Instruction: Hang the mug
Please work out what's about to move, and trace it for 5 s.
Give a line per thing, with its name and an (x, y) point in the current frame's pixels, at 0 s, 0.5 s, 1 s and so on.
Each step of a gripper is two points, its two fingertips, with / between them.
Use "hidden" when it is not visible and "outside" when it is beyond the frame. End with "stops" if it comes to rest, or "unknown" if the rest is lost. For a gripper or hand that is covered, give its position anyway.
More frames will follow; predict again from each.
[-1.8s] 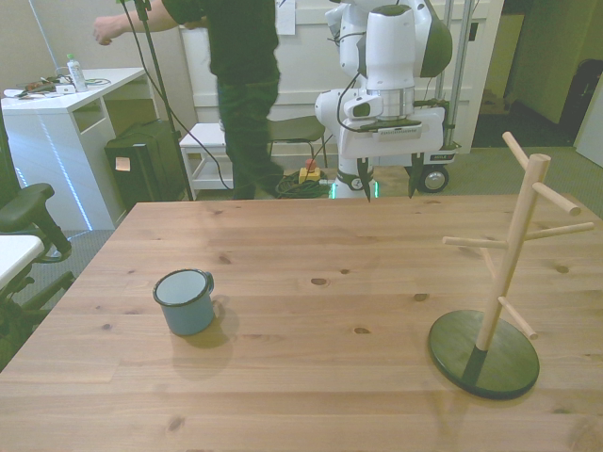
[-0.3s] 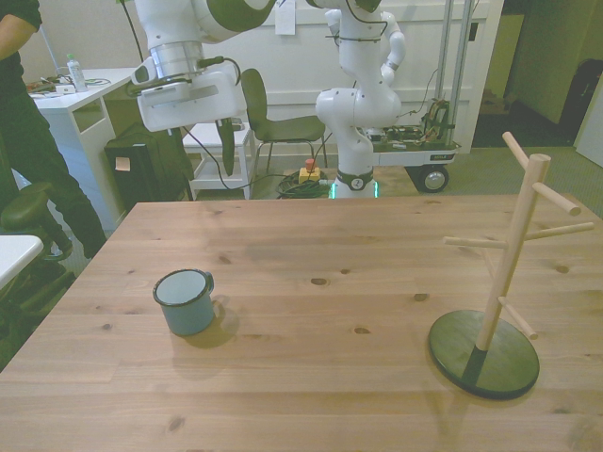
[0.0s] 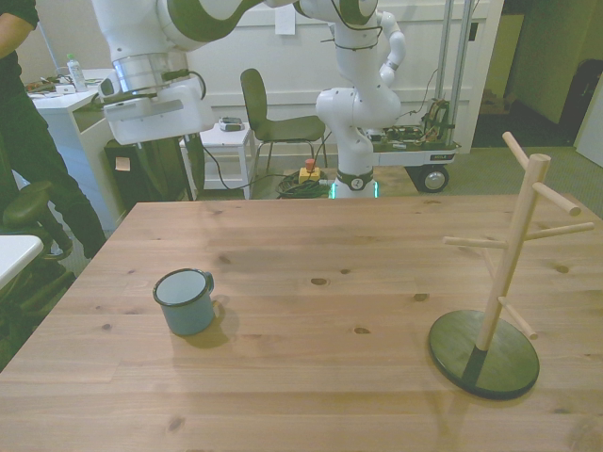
blue enamel mug: (186, 301) (186, 301) (186, 301) (186, 302) (187, 302) (188, 303) (188, 303) (178, 298) (180, 293) (182, 242) (216, 187)
robot gripper: (158, 196)/(201, 190) (139, 231)/(176, 231) (136, 266)/(173, 267) (148, 283)/(187, 285) (158, 298)/(197, 300) (154, 303)/(189, 306) (153, 308)/(180, 312) (156, 309)/(168, 311) (158, 301)/(167, 303) (156, 248)/(165, 249) (187, 199)/(197, 198)

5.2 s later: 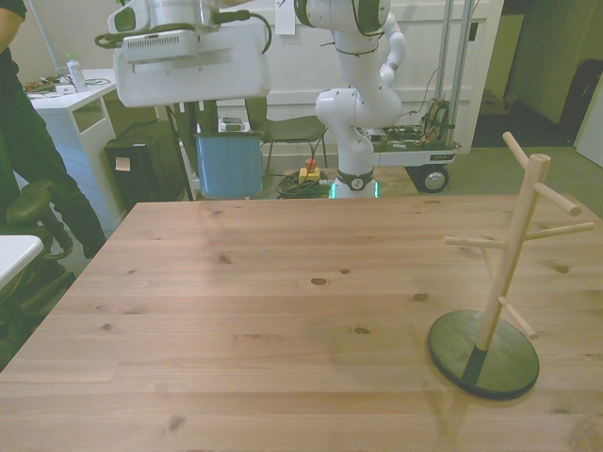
blue enamel mug: (230, 165) (276, 175) (291, 202) (326, 210) (362, 206) (390, 219) (413, 236) (438, 251) (455, 261) (464, 268) (462, 270)
robot gripper: (200, 179)/(209, 178) (241, 190)/(253, 189) (257, 219)/(267, 219) (291, 226)/(300, 226) (325, 222)/(335, 222) (351, 235)/(363, 235) (373, 252)/(385, 252) (398, 267)/(409, 267) (415, 278)/(426, 278) (423, 285)/(434, 285) (416, 282)/(435, 282)

